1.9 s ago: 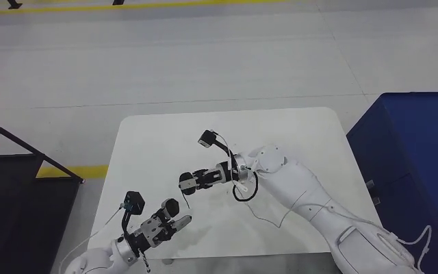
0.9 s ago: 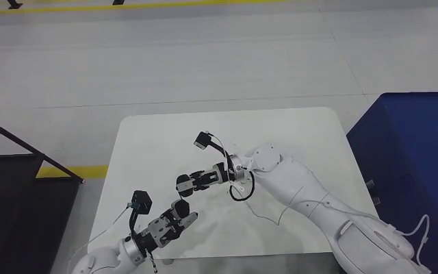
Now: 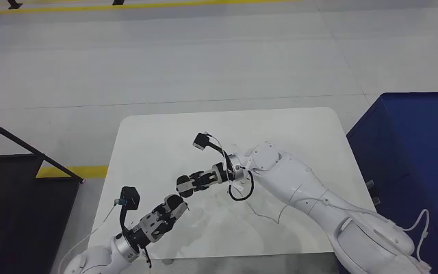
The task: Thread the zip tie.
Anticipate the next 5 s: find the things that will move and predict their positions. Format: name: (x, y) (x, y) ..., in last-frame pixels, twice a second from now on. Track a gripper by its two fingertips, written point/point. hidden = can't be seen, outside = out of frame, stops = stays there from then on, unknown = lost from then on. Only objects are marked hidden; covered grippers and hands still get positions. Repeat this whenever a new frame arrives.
robot's left gripper: (183, 198)/(188, 203) (184, 199)/(188, 203) (186, 201)/(186, 201) (184, 199)/(188, 203) (182, 198)/(188, 203) (179, 199)/(183, 204) (187, 200)/(192, 205) (188, 201)/(190, 203) (183, 200)/(186, 204) (185, 202)/(185, 202) (178, 197)/(178, 197)
robot's right gripper: (176, 190)/(176, 190) (175, 191)/(175, 191) (175, 190)/(175, 190) (175, 190)/(175, 190) (176, 189)/(176, 189) (176, 188)/(176, 188) (174, 192)/(174, 192) (175, 192)/(175, 192) (174, 194)/(174, 194) (174, 193)/(174, 193) (185, 188)/(185, 176)

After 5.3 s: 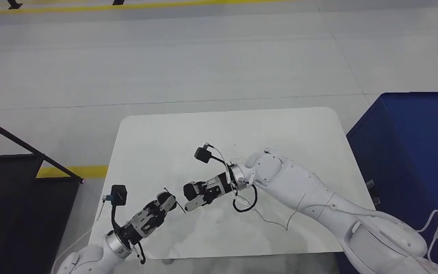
black zip tie: (176, 200) (176, 201) (179, 201) (177, 198) (175, 196) (174, 196) (174, 195) (177, 200) (181, 207) (185, 215) (187, 216)
robot's left gripper: (176, 195)/(176, 196) (177, 196)/(177, 196) (181, 197)/(181, 198) (179, 194)/(179, 194) (175, 193)/(175, 193) (175, 193)/(175, 193) (163, 190)/(173, 206) (168, 196)/(164, 190) (173, 209)/(160, 191) (179, 208)/(174, 198) (181, 208)/(179, 205)
robot's right gripper: (187, 209)/(185, 195) (183, 209)/(183, 203) (180, 209)/(180, 208) (178, 209)/(178, 209) (178, 209)/(178, 204) (176, 208)/(176, 208) (177, 205)/(177, 205) (185, 218)/(185, 218) (188, 225)/(188, 225) stops

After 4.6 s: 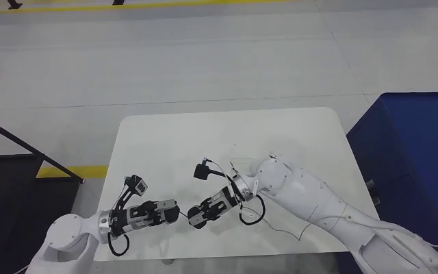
black zip tie: (186, 216) (187, 216) (188, 217) (186, 203) (188, 199) (187, 195) (187, 193) (187, 193) (186, 192) (187, 190) (189, 186)
robot's left gripper: (180, 209)/(176, 201) (180, 206)/(180, 206) (181, 209)/(180, 209) (161, 185)/(161, 185) (178, 193)/(178, 193) (179, 192)/(179, 191) (180, 190)/(180, 190) (177, 188)/(177, 188) (180, 188)/(180, 188) (180, 187)/(180, 187) (168, 190)/(151, 177)
robot's right gripper: (189, 224)/(189, 224) (190, 224)/(190, 224) (190, 224)/(192, 214) (216, 161)/(203, 174) (202, 173)/(193, 190) (183, 190)/(182, 194) (181, 192)/(181, 193) (181, 190)/(180, 192) (180, 190)/(180, 194) (180, 193)/(180, 193) (183, 186)/(183, 186)

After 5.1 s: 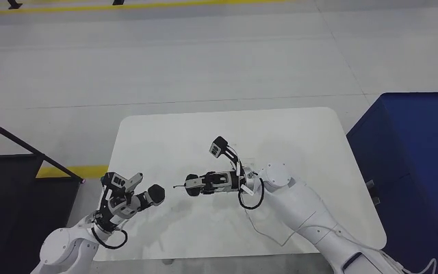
black zip tie: (190, 185) (188, 203) (187, 217) hidden (255, 232) (260, 216) (253, 206) hidden hidden (276, 262) hidden
robot's right gripper: (184, 185)/(184, 185) (176, 191)/(176, 191) (181, 218)/(181, 218) outside (232, 257)/(231, 256) (286, 215)/(285, 214) (268, 223)/(266, 223) outside outside outside outside

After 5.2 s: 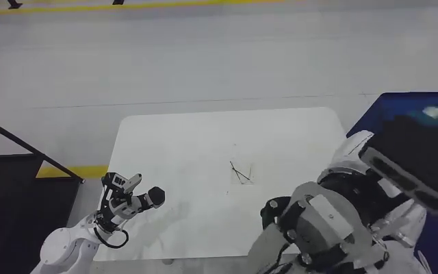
black zip tie: hidden (238, 269) (243, 162) (279, 148) (307, 137) (334, 128) stops
robot's left gripper: (165, 192)/(138, 174) (165, 192)/(138, 174) (165, 192)/(138, 174) (165, 192)/(138, 174) (198, 197)/(178, 171) (264, 179)/(259, 138) (261, 175)/(272, 142) (233, 145)/(272, 133) (250, 154)/(289, 145) (249, 165)/(265, 158) (239, 164)/(253, 158)
robot's right gripper: outside (232, 273)/(231, 272) (238, 162)/(237, 162) (300, 139)/(300, 139) (301, 139)/(300, 139) (334, 128)/(334, 128) stops

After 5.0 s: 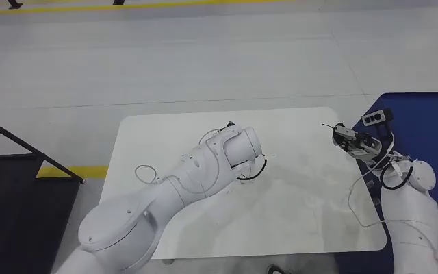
robot's left gripper: (239, 164)/(253, 158) (235, 169)/(247, 164) (233, 170)/(243, 165) (231, 170)/(239, 167) (229, 170)/(235, 167) (233, 170)/(240, 166) (231, 172)/(236, 168) (231, 172)/(235, 170) (233, 173)/(233, 172) (242, 167)/(243, 167) (251, 158)/(251, 157)

